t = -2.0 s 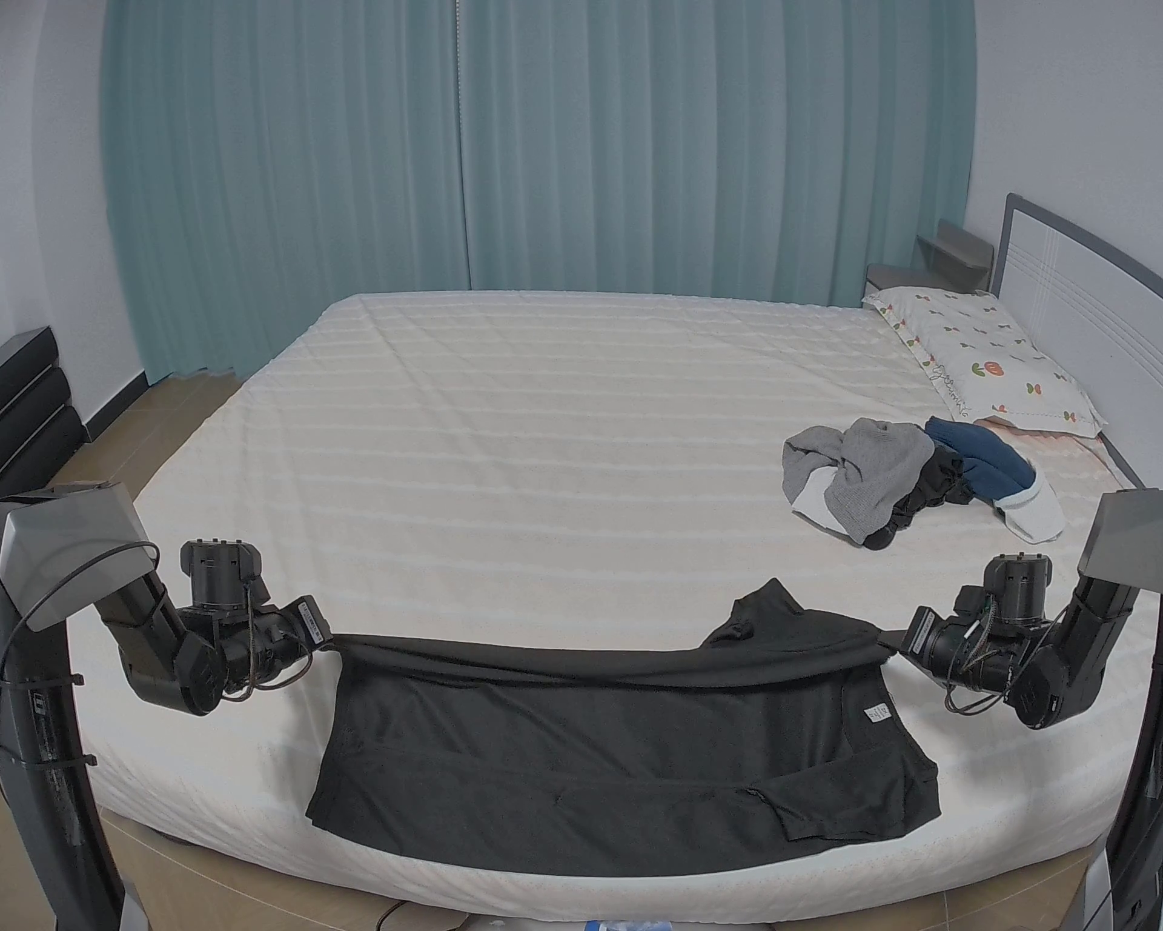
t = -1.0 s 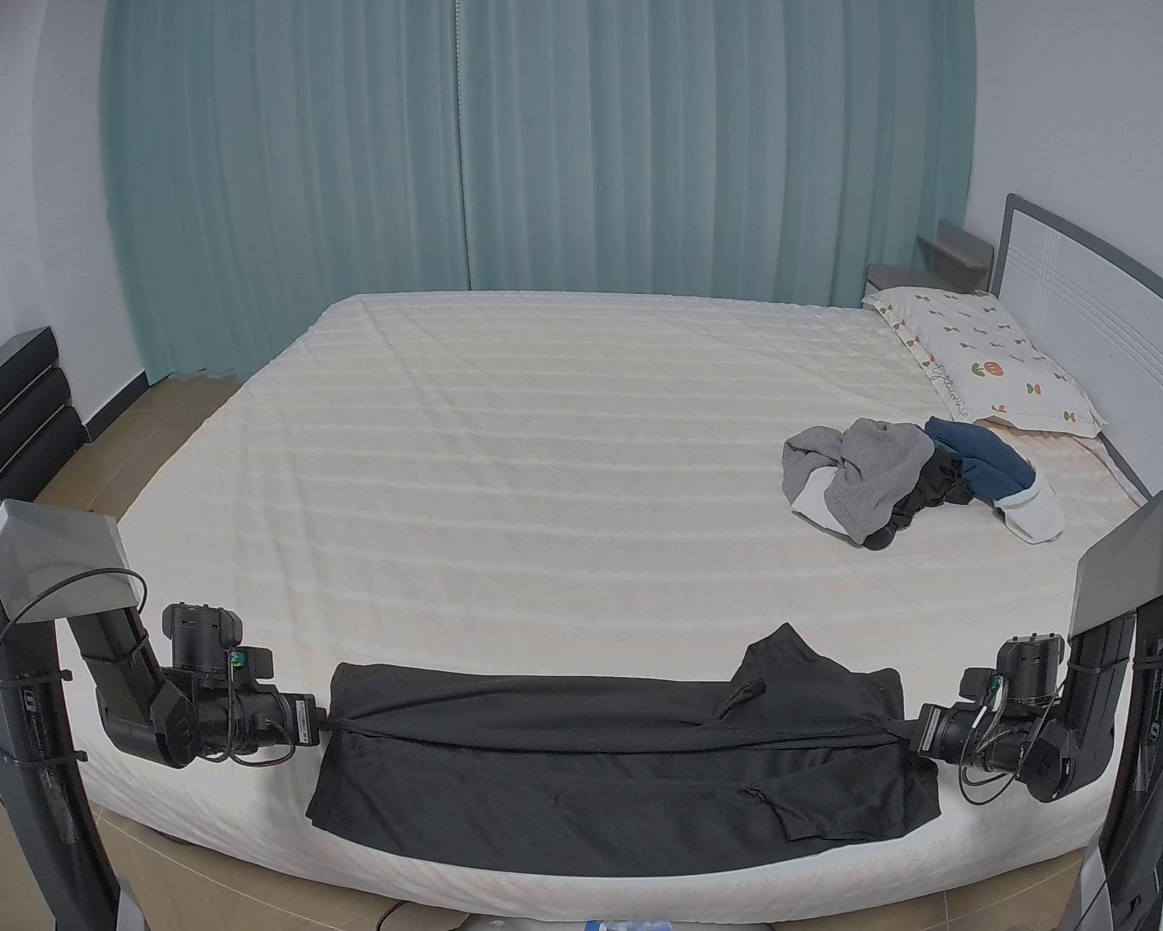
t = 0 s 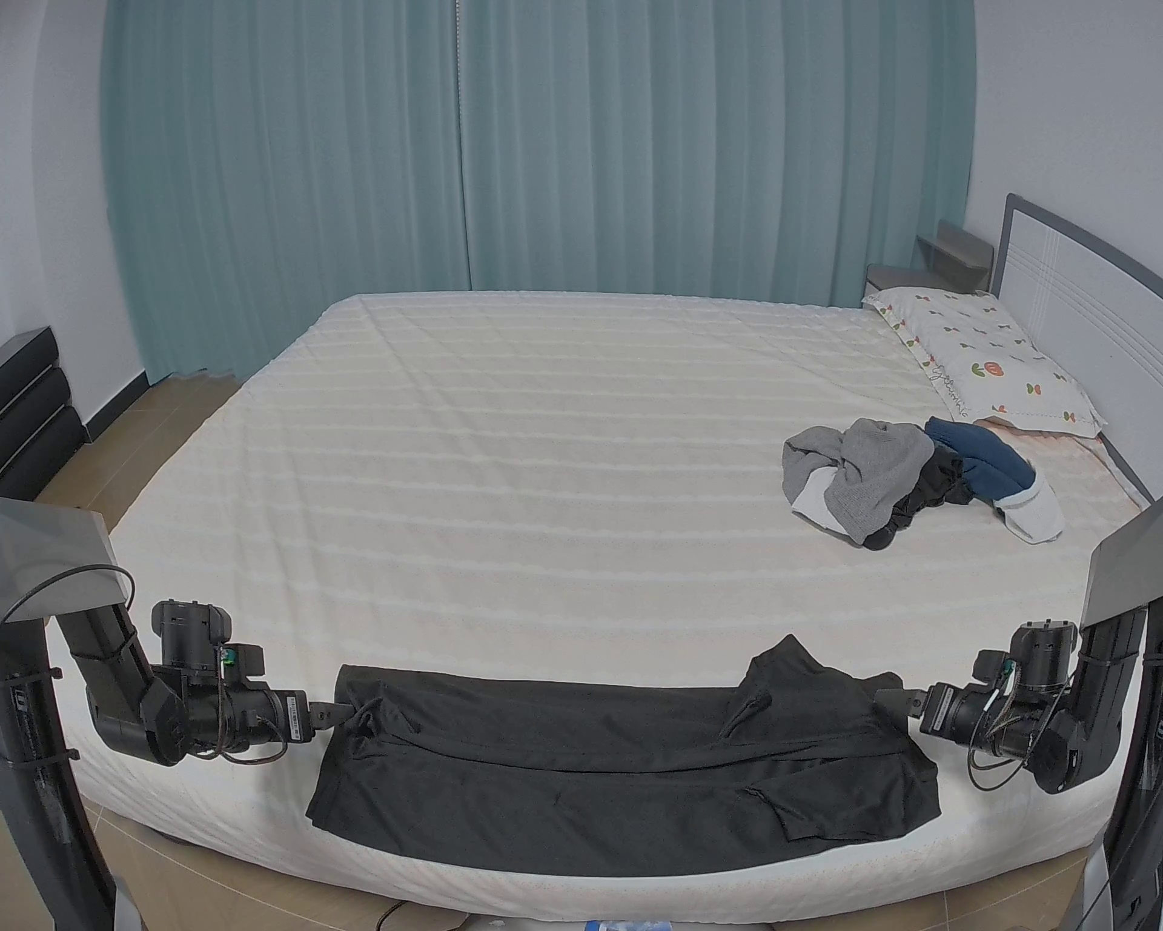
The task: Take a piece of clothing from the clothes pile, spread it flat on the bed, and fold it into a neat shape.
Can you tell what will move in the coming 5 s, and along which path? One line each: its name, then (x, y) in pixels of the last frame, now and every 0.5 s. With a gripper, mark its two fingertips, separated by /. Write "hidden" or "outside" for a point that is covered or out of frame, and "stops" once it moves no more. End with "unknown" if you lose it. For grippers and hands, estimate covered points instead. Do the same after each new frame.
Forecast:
robot's left gripper: (285, 710)/(349, 711) (273, 691)/(332, 680) (319, 664)/(372, 628) (349, 666)/(380, 648) (343, 658)/(346, 656) (341, 662)/(345, 660) (314, 677)/(370, 640) (307, 662)/(355, 615) stops
robot's right gripper: (883, 688)/(931, 704) (894, 627)/(929, 665) (880, 631)/(911, 676) (875, 642)/(906, 687) (880, 656)/(892, 672) (894, 657)/(896, 659) (885, 621)/(916, 666) (839, 654)/(887, 676) (823, 682)/(861, 693) (857, 707)/(860, 707) (878, 731)/(880, 731)

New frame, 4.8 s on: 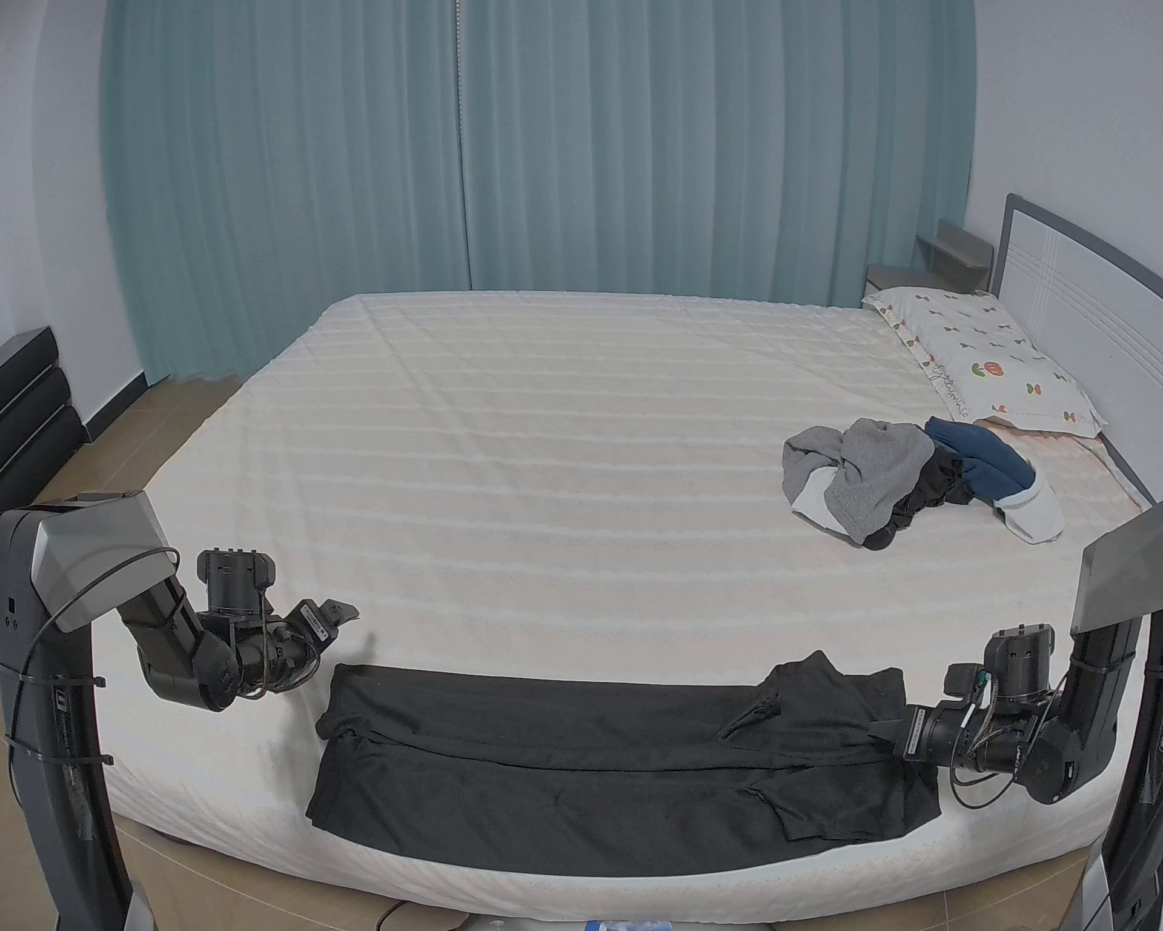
robot's right gripper: (873, 720)/(876, 720) (879, 755)/(882, 755) (872, 745)/(909, 748) (851, 683)/(907, 686) (767, 679)/(831, 699) (728, 687)/(797, 706) (694, 680)/(766, 698) (669, 650)/(739, 679) (677, 646)/(747, 676) (752, 641)/(820, 671) (811, 662)/(870, 686)

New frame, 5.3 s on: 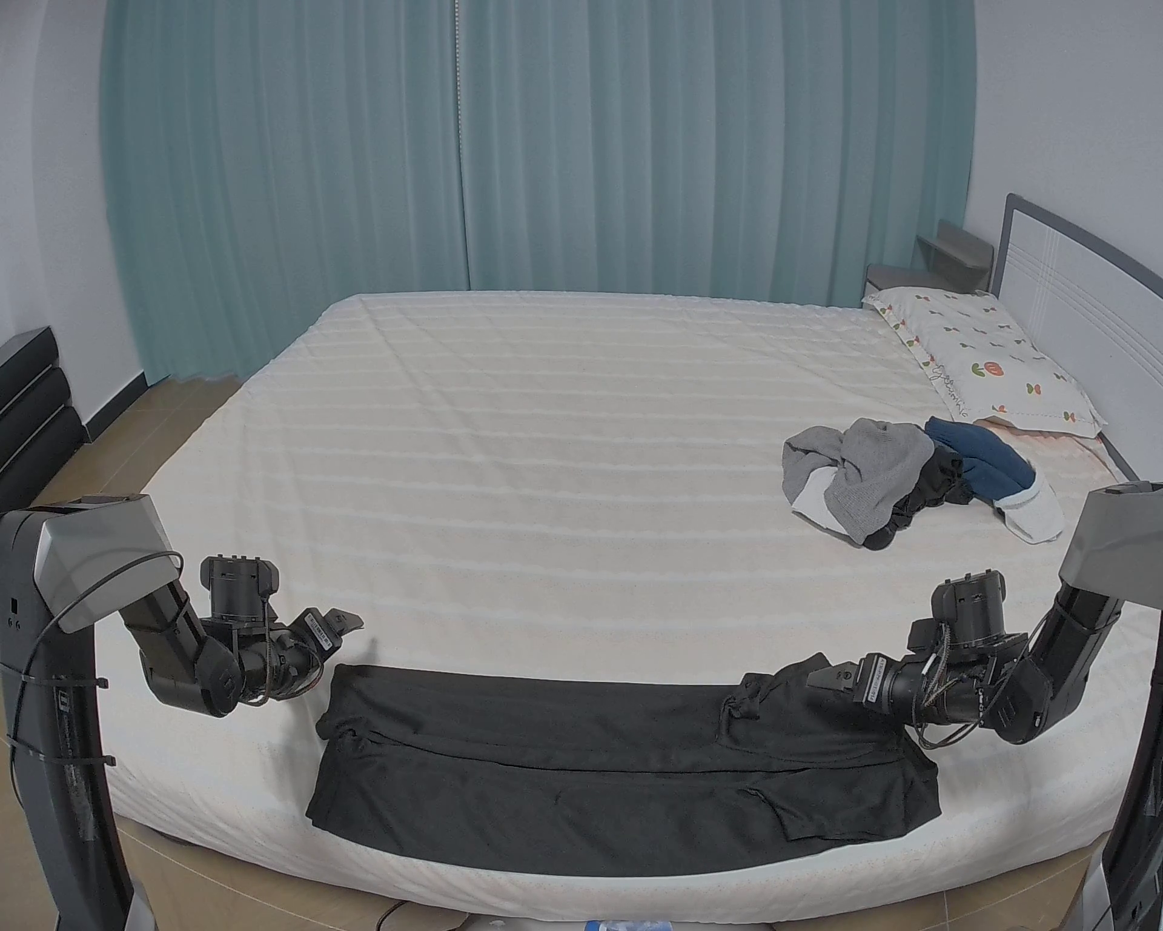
robot's left gripper: (311, 670)/(360, 624) (311, 670)/(360, 624) (311, 670)/(360, 624) (310, 671)/(360, 625) (303, 702)/(363, 669) (300, 729)/(375, 708) (319, 735)/(389, 714) (342, 715)/(346, 714) (334, 685)/(338, 684) (332, 678)/(336, 676) (332, 676)/(336, 674)
robot's right gripper: (813, 671)/(871, 694) (852, 696)/(855, 698) (865, 703)/(868, 704) (872, 712)/(876, 713) (860, 670)/(905, 712) (884, 661)/(916, 715) (886, 678)/(918, 732) (865, 688)/(901, 741) (853, 698)/(892, 749) (861, 695)/(902, 747) (878, 718)/(880, 721)

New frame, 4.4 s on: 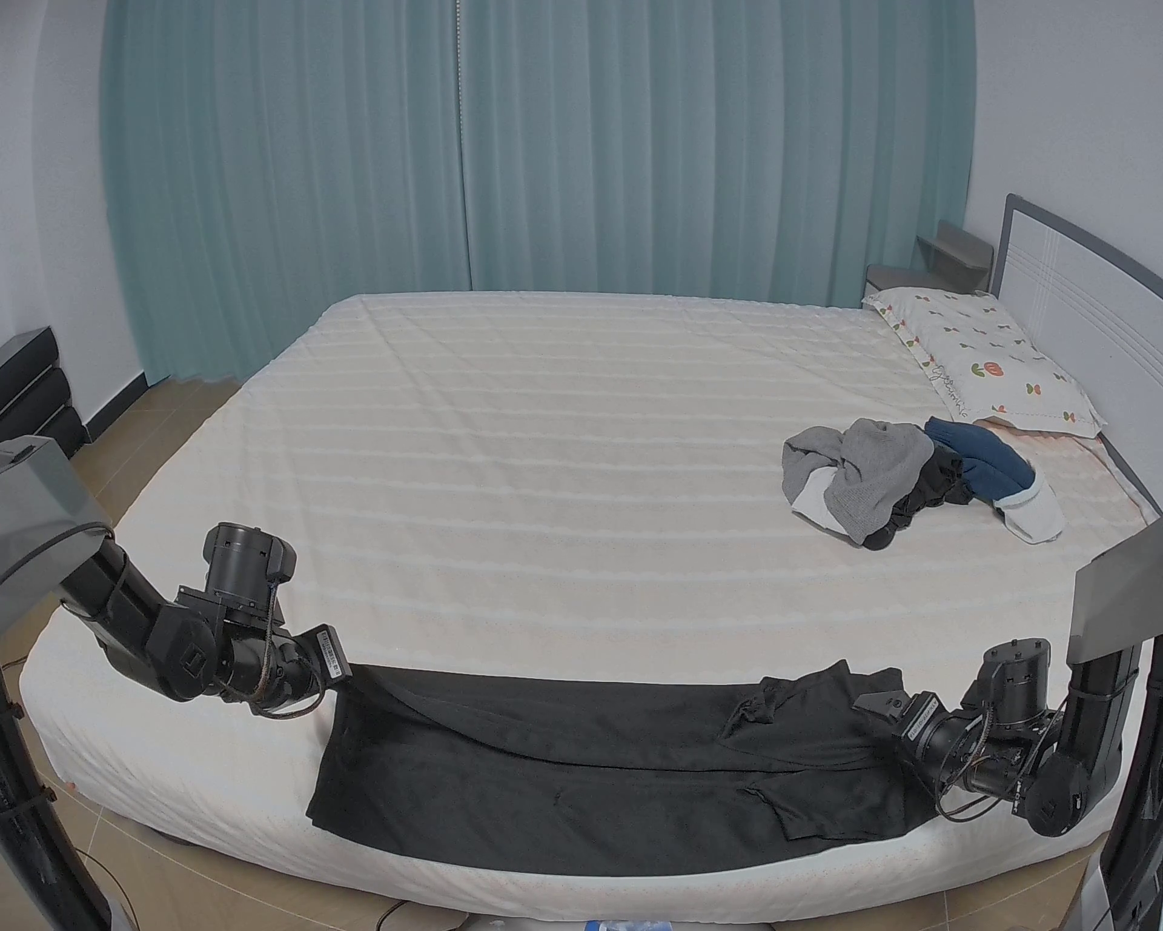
black shirt: (629, 767) (629, 767) (629, 767) (629, 767) (629, 767) (628, 766) (616, 745) (615, 728) (621, 733) (623, 747) (626, 759)
robot's left gripper: (332, 679)/(336, 677) (332, 676)/(336, 675) (327, 668)/(331, 666) (325, 665)/(329, 664) (326, 666)/(330, 664) (322, 663)/(326, 661) (312, 618)/(316, 615) (308, 596)/(311, 593) (311, 603)/(315, 600) (312, 631)/(315, 629) (319, 688)/(323, 687)
robot's right gripper: (862, 695)/(902, 747) (878, 719)/(880, 723) (886, 700)/(888, 703) (871, 680)/(907, 730) (863, 688)/(895, 727) (886, 689)/(888, 692) (899, 615)/(901, 618) (911, 580)/(912, 583) (913, 546)/(914, 549) (910, 585)/(911, 588) (904, 668)/(906, 670)

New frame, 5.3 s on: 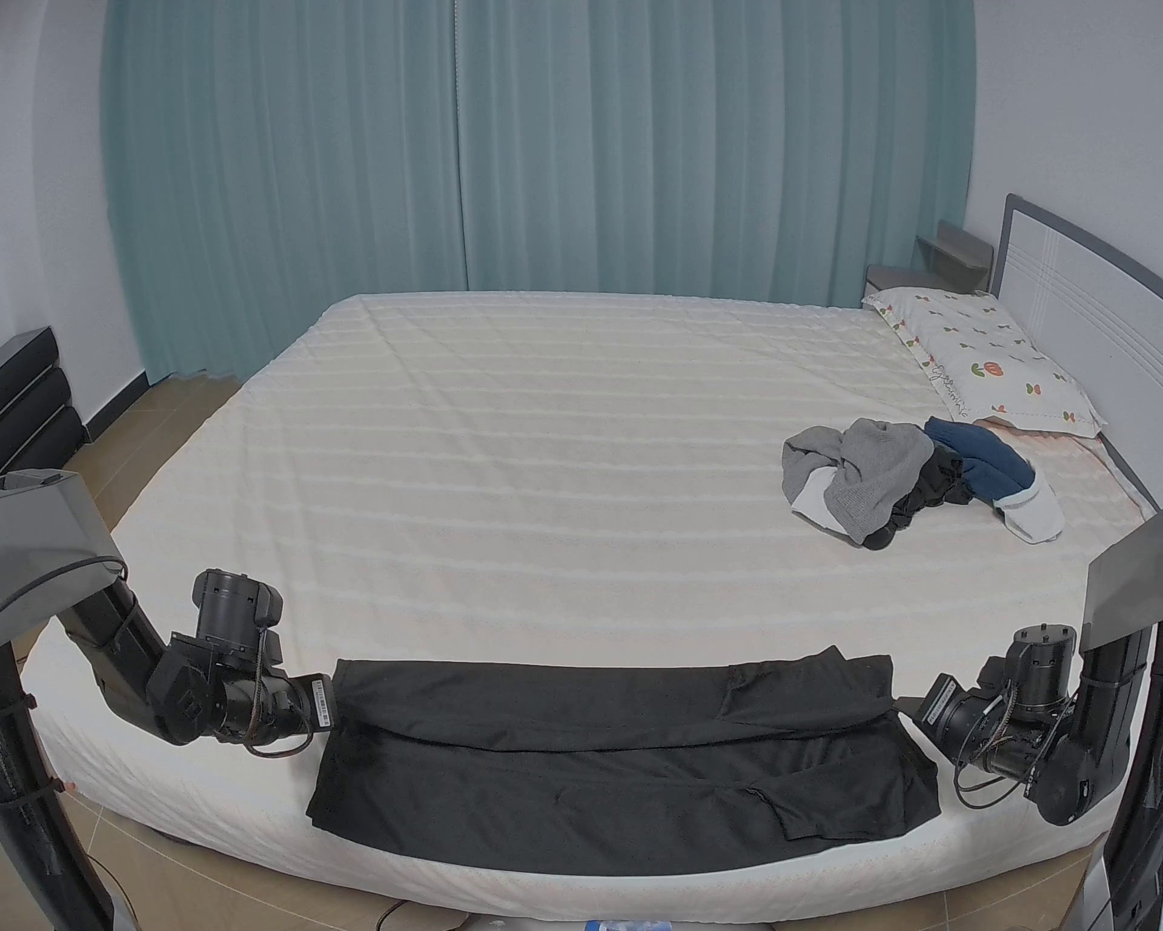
robot's left gripper: (322, 712)/(326, 712) (319, 732)/(323, 732) (310, 713)/(315, 712) (310, 737)/(314, 737) (273, 743)/(353, 740) (271, 727)/(347, 718) (254, 727)/(327, 721) (291, 717)/(361, 703) (315, 720)/(383, 702) (327, 734)/(396, 719) (331, 734)/(399, 721)
robot's right gripper: (901, 695)/(903, 697) (901, 713)/(903, 715) (916, 698)/(918, 700) (916, 718)/(918, 720) (893, 709)/(937, 744) (914, 678)/(947, 726) (920, 673)/(951, 722) (912, 675)/(938, 728) (899, 692)/(926, 744) stops

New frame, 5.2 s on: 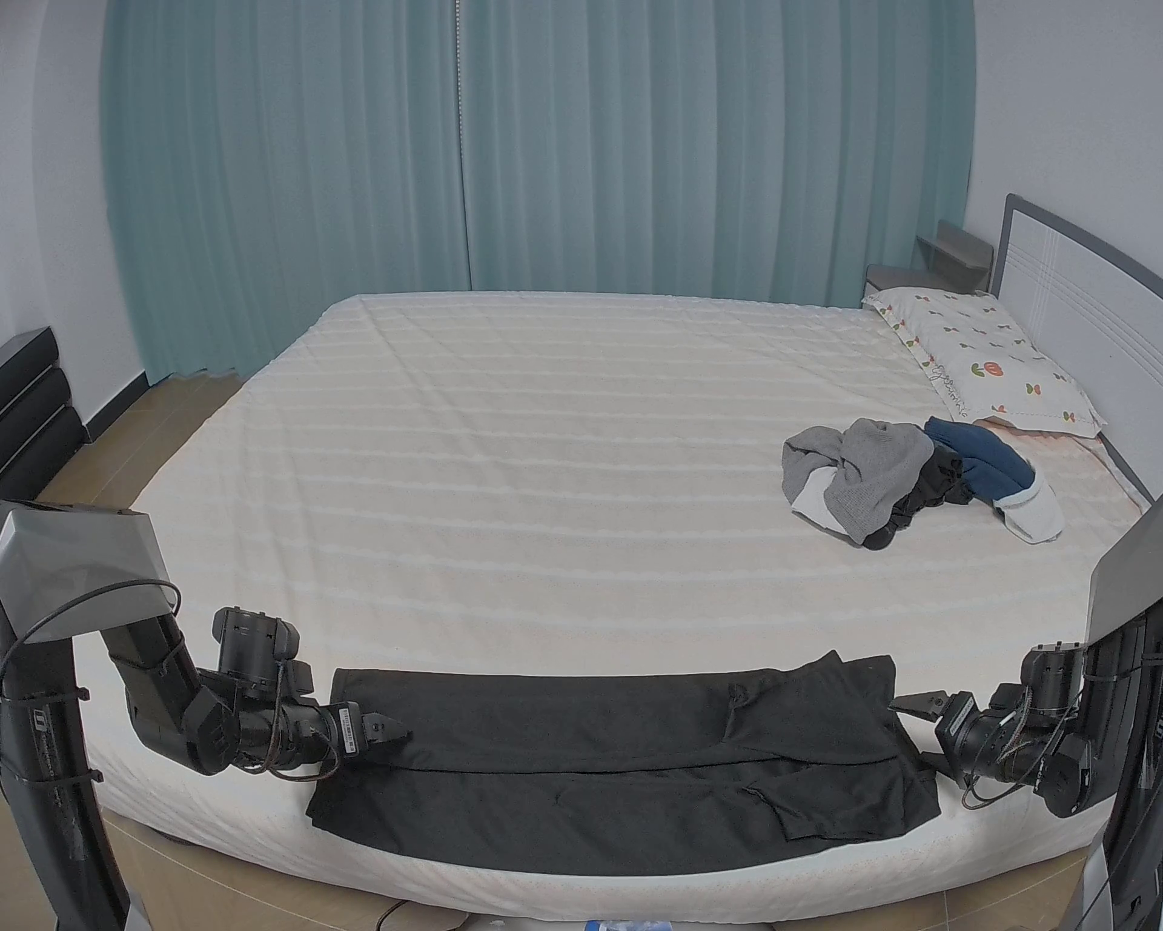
black shirt: (627, 764) (629, 766) (629, 764) (631, 742) (631, 738) (594, 743) (557, 747) (520, 751) (512, 744) (505, 738) (498, 731)
robot's left gripper: (332, 741)/(402, 731) (358, 737)/(364, 736) (356, 730)/(363, 729) (357, 722)/(363, 721) (371, 697)/(377, 695) (431, 676)/(439, 674) (514, 673)/(522, 669) (540, 686)/(548, 682) (539, 718)/(586, 694) (516, 736)/(598, 692) (483, 749)/(563, 704)

